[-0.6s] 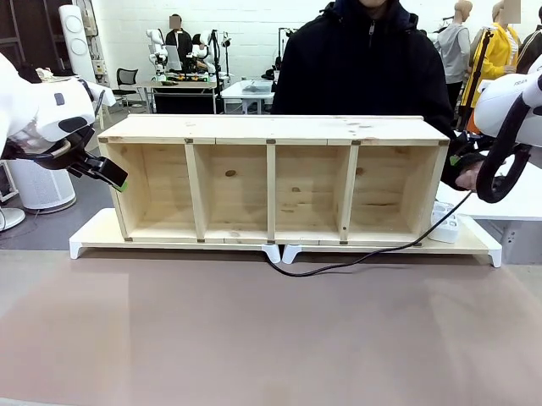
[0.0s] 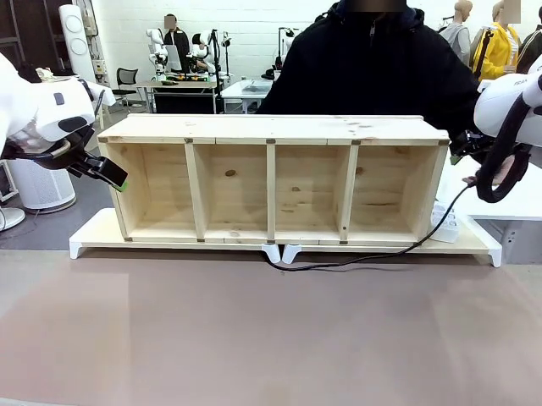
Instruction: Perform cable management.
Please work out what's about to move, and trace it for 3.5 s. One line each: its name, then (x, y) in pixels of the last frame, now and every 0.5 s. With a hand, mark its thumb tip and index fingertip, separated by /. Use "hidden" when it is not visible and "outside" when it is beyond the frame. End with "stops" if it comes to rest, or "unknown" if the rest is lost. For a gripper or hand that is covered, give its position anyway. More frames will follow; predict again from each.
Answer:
black power cable with plug: (385, 253) (398, 275) (410, 298) (413, 324) (399, 328) (396, 347) stops
human hand: (463, 179)/(474, 184) (499, 195)/(507, 204) (526, 205)/(529, 216) (510, 188)/(506, 200) (485, 178)/(486, 186) (442, 191)/(444, 200) (440, 198)/(441, 207) (438, 200)/(449, 207)

